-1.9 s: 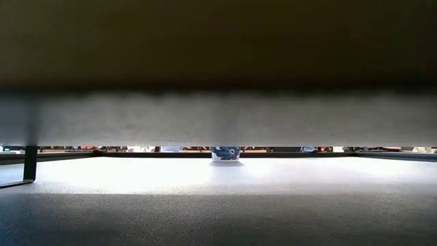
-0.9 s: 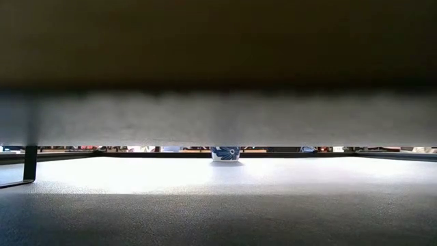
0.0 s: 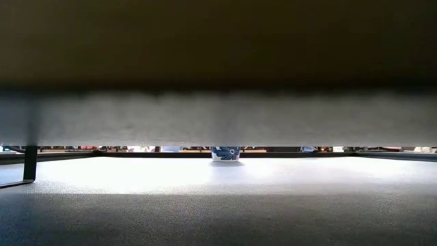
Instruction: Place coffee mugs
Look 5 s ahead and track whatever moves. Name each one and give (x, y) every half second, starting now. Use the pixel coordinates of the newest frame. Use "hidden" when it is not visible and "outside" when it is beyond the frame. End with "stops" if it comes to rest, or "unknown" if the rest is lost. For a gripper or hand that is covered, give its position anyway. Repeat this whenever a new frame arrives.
blue and white floral mug: (225, 144) (225, 144) (225, 144) (224, 144) (221, 143) (217, 134) hidden hidden hidden hidden hidden

